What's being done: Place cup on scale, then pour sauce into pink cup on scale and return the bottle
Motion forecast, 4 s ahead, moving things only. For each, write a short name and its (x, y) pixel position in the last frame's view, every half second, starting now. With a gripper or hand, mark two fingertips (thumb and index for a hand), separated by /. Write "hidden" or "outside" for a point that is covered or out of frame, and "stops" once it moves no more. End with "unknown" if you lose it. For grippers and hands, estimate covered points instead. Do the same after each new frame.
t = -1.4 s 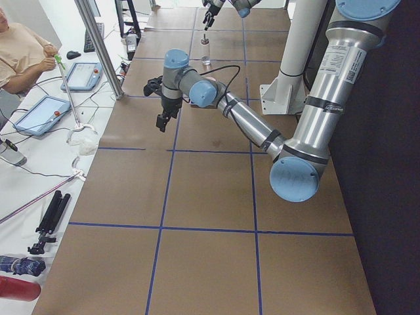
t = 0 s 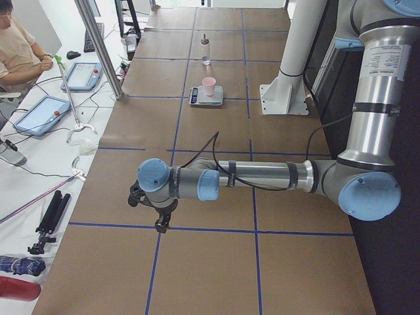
person's hand: (51, 60)/(52, 64) outside outside outside (54, 57)/(57, 61) (55, 59)/(59, 63) (56, 62)/(60, 65) (58, 63)/(62, 67) (60, 63)/(65, 66)
robot's left gripper: (170, 226)/(178, 202) (174, 229)/(184, 207) (177, 233)/(185, 210) (177, 226)/(184, 203) (175, 224)/(183, 201) (175, 224)/(183, 201) (175, 224)/(183, 202) (178, 226)/(185, 203) (182, 226)/(188, 203)

